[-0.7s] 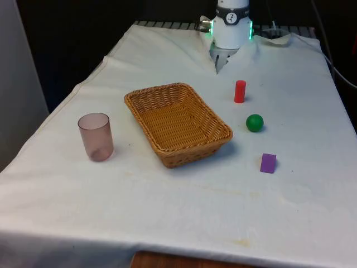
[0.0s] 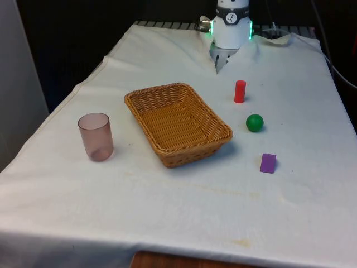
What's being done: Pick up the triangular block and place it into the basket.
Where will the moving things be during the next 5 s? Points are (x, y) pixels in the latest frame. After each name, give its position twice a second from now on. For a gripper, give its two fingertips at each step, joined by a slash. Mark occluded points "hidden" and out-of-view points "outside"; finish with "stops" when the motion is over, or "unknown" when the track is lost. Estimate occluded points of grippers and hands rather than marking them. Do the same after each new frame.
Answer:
black two-finger gripper: outside outside (263, 36)/(313, 39) (266, 51)/(313, 55) (269, 78)/(315, 82) (272, 106)/(316, 109) (267, 126)/(310, 131) (258, 141)/(300, 148) (252, 147)/(295, 155) (252, 151)/(295, 160) (254, 154)/(291, 163)

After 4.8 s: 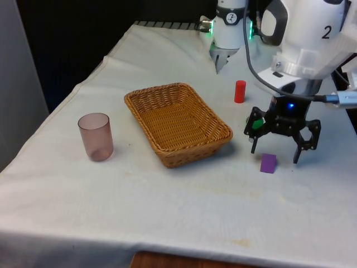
purple triangular block: (268, 163) (269, 162) (269, 161) (263, 140) (258, 120) (249, 103) (226, 98) (202, 94) (177, 106) (173, 113) (168, 119)
black two-finger gripper: (252, 153)/(295, 163) (256, 156)/(286, 163) (260, 159)/(277, 163) (255, 138)/(272, 143) (249, 118)/(266, 123) (240, 101)/(258, 106) (217, 95)/(234, 101) (195, 93)/(211, 97) (171, 104)/(185, 109) (167, 111)/(181, 116) (161, 109)/(188, 118)

